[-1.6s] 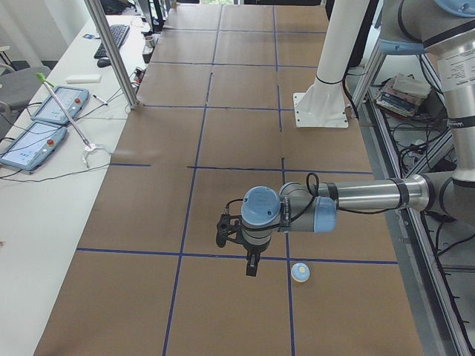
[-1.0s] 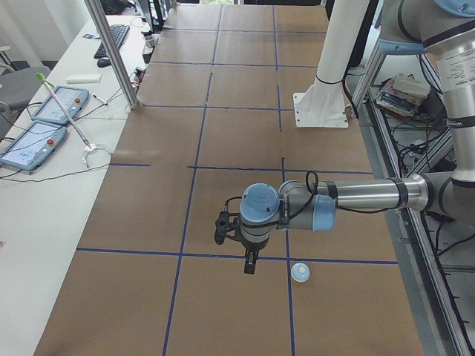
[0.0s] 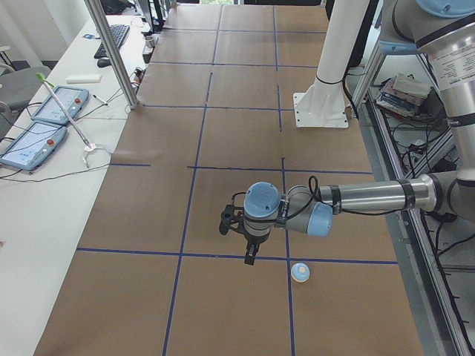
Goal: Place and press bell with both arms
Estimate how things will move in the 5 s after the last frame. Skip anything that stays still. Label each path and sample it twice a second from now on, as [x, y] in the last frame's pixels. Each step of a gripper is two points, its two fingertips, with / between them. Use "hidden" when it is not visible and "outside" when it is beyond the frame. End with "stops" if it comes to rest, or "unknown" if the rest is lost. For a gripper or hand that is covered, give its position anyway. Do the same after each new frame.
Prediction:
small blue bell: [300, 272] [300, 272] [300, 272] [300, 272] [300, 272] [300, 272] [299, 270] [296, 266] [281, 245] [254, 207] [230, 169]
right gripper: [249, 265]/[249, 262] [264, 272]/[265, 265] [280, 279]/[281, 267] [294, 285]/[295, 270] [293, 286]/[294, 271] [292, 287]/[294, 272] [291, 284]/[294, 270] [289, 278]/[293, 265] [276, 255]/[279, 244] [250, 217]/[252, 206] [228, 178]/[229, 168]

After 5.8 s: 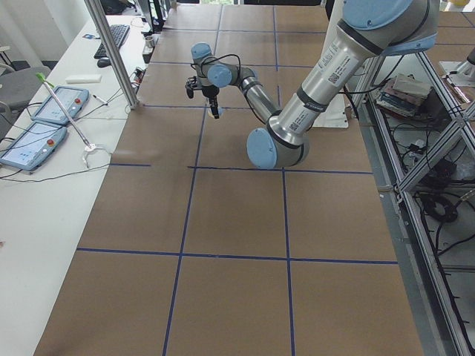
small blue bell: [215, 112] [212, 108] [209, 104] [208, 104] [207, 106] stops
right gripper: [217, 118]/[213, 111] [214, 114]/[211, 108] [212, 110]/[208, 104] [208, 110]/[204, 105] [202, 111]/[199, 107] [196, 113]/[194, 109] [187, 152]/[185, 148] [180, 197]/[178, 194] [197, 224]/[196, 220] [214, 250]/[214, 247] [228, 271]/[229, 268]
left gripper: outside outside outside outside outside outside outside [232, 16]/[232, 14] [226, 40]/[226, 39] [219, 65]/[219, 63] [213, 86]/[213, 85]

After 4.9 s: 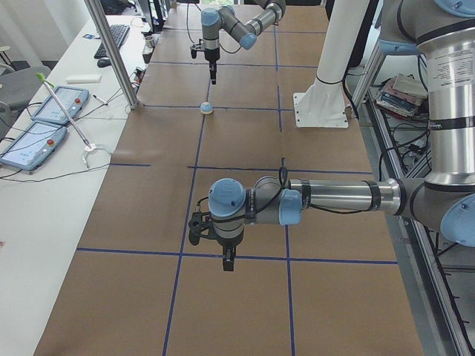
left gripper: [214, 85]/[214, 83] [210, 93]/[209, 92] [207, 99]/[206, 99] [207, 102]/[206, 101] [206, 104]/[206, 103] [204, 101]/[203, 100] [199, 95]/[199, 94] [195, 89]/[195, 88] [201, 62]/[201, 61] [214, 29]/[214, 28] outside

